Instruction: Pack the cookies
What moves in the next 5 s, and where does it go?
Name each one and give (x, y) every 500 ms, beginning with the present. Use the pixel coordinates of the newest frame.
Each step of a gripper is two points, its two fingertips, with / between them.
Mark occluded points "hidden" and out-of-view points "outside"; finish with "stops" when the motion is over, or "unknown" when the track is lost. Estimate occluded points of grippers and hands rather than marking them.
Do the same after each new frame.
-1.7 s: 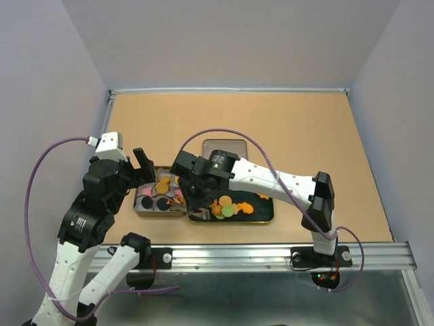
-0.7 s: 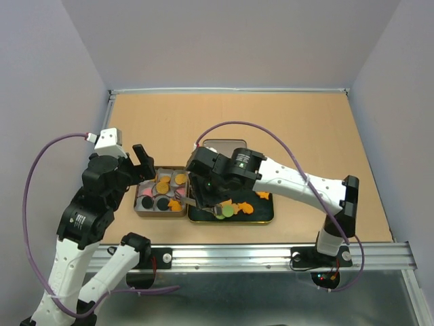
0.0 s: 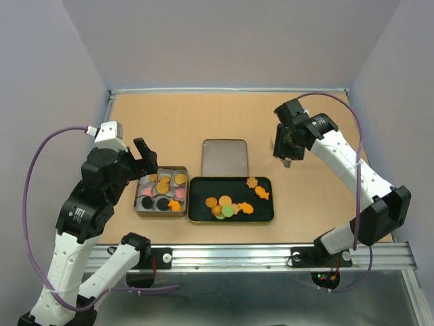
metal tongs: (281, 153) (286, 159) (290, 163) stops
robot's left gripper: (129, 158)/(156, 153) (128, 160)/(155, 155) (128, 160)/(155, 156) (128, 160)/(154, 155) (127, 154)/(152, 146) (133, 156)/(156, 147) (164, 121)/(187, 120) (185, 150)/(203, 152) (196, 155)/(208, 157) (201, 159)/(205, 159) (206, 148)/(206, 148)
robot's right gripper: (278, 156)/(290, 158) (292, 160)/(301, 162) (284, 169)/(300, 174) (282, 150)/(303, 158) (279, 143)/(296, 148) (299, 156)/(315, 159) (280, 156)/(296, 163) (283, 161)/(297, 170) (286, 167)/(300, 177) (288, 172)/(303, 183) (286, 166)/(301, 178)

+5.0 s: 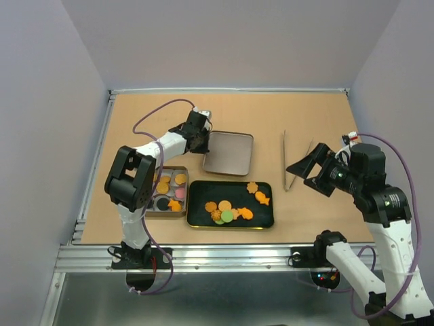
square metal tin lid: (228, 153) (218, 121) (211, 95) (215, 97) (209, 94) (209, 93) (214, 93) (217, 91) (214, 89) (211, 94) (205, 114)
robot's left gripper: (206, 150)/(206, 150) (186, 95)/(186, 95) (175, 95)/(175, 95) (180, 95)/(180, 95) (170, 93)/(170, 93) (170, 94)/(170, 94) (179, 94)/(179, 94) (179, 91)/(179, 91) (177, 90)/(190, 90) (166, 103)/(191, 107) (145, 125)/(170, 131)
robot's right gripper: (287, 168)/(301, 180) (274, 122)/(278, 146) (269, 83)/(260, 113) (249, 90)/(243, 122) (252, 84)/(242, 114) (253, 81)/(243, 110) (251, 82)/(241, 111) (247, 90)/(244, 97) (245, 86)/(244, 88) (240, 90)/(239, 92) (236, 95)/(235, 97)

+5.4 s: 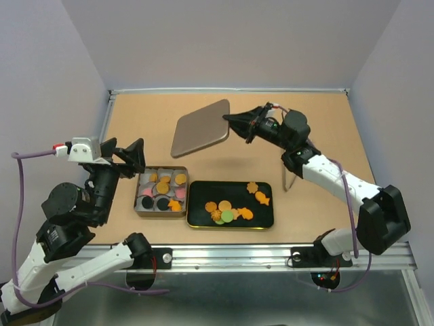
orange fish-shaped cookie: (174, 204) (174, 204) (174, 204) hidden (174, 204) (181, 204) (194, 203) hidden hidden hidden hidden
metal tongs: (293, 163) (293, 163) (293, 163) (293, 163) (293, 163) (293, 163) (295, 162) (302, 159) stops
square metal tin lid: (201, 128) (180, 166) (181, 169) (178, 187) (207, 165) (227, 159) (239, 166) (230, 177) (223, 185) (220, 189) (213, 190)
square cookie tin with paper cups: (161, 192) (161, 192) (161, 192) (161, 192) (161, 192) (168, 191) (181, 190) (198, 190) stops
black tray of cookies: (230, 204) (230, 204) (230, 204) (230, 204) (230, 204) (236, 205) (249, 205) (267, 205) stops
robot's left gripper: (117, 137)/(143, 138) (147, 162)/(174, 164) (141, 155)/(164, 153) (137, 168)/(158, 158) (126, 184)/(144, 170) (136, 194)/(151, 178) (151, 192)/(165, 175) (173, 185)/(188, 170) (157, 171)/(174, 157) (161, 184)/(178, 172) (168, 184)/(184, 173)
robot's right gripper: (222, 119)/(221, 121) (197, 155)/(197, 157) (197, 160)/(197, 161) (193, 179)/(193, 180) (219, 167)/(219, 168) (251, 160)/(251, 160) (256, 165)/(256, 165) (246, 176)/(246, 177) (236, 179)/(236, 180) (239, 186)/(239, 187) (233, 190)/(233, 191)

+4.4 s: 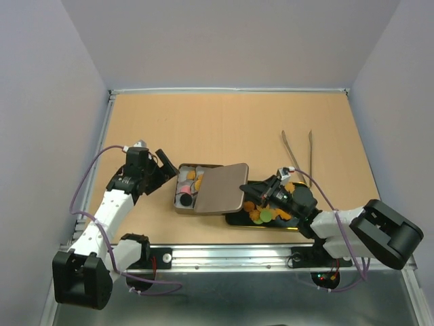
square metal tin lid: (221, 189) (214, 190) (207, 191) (203, 188) (202, 179) (198, 183) (195, 190) (195, 190) (195, 189) (194, 188) (189, 184)
square cookie tin with paper cups: (200, 190) (199, 189) (199, 189) (199, 189) (199, 189) (196, 189) (194, 190) (194, 190) (194, 190) (193, 189) (189, 187)
robot's left gripper: (161, 184)/(178, 172) (168, 184)/(184, 173) (170, 184)/(186, 173) (172, 183)/(188, 173) (173, 183)/(188, 173) (169, 183)/(185, 173) (162, 186)/(180, 175) (165, 192)/(182, 180) (166, 190)/(183, 178) (166, 190)/(183, 177) (163, 188)/(180, 176)
robot's right gripper: (239, 186)/(239, 187) (233, 190)/(233, 191) (228, 191)/(228, 192) (224, 185)/(224, 186) (224, 181)/(224, 183) (219, 183)/(220, 184) (215, 190)/(215, 192) (212, 186)/(214, 189) (218, 191)/(221, 196) (217, 193)/(222, 196) (209, 189)/(212, 191)

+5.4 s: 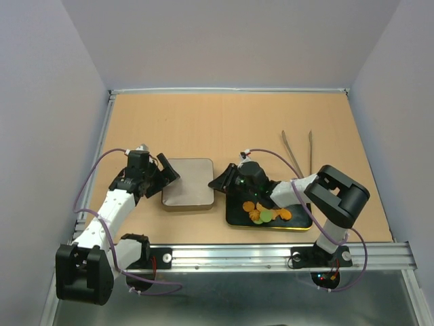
square metal tin lid: (188, 182) (184, 180) (182, 180) (179, 181) (170, 181) (170, 181) (167, 185) (167, 188) stops
square cookie tin with paper cups: (188, 185) (185, 183) (183, 183) (179, 184) (171, 185) (170, 185) (167, 189) stops
robot's left gripper: (162, 188)/(179, 176) (161, 187)/(178, 176) (158, 187)/(174, 177) (153, 184)/(167, 173) (140, 173)/(157, 161) (137, 179)/(152, 168) (139, 176)/(153, 165) (139, 175)/(154, 165) (137, 172)/(152, 161) (132, 168)/(147, 157) (122, 144)/(144, 135)
robot's right gripper: (207, 185)/(210, 187) (200, 181)/(208, 183) (196, 179)/(205, 182) (193, 184)/(202, 187) (185, 183)/(194, 186) (185, 185)/(194, 187) (189, 193)/(191, 194) (188, 195)/(198, 197) (191, 188)/(210, 190) (205, 165)/(225, 165) (235, 168)/(253, 167)

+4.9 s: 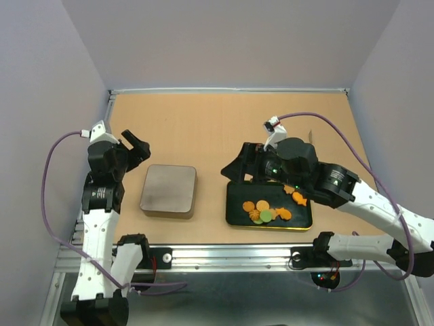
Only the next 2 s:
robot's left gripper: (128, 155)/(147, 144) (102, 132)/(131, 127) (117, 141)/(143, 138) (124, 151)/(148, 147) (129, 156)/(150, 152)
robot's right gripper: (222, 169)/(242, 167) (252, 166)/(270, 166) (254, 161)/(276, 162) (263, 155)/(288, 156) (260, 152)/(287, 152)

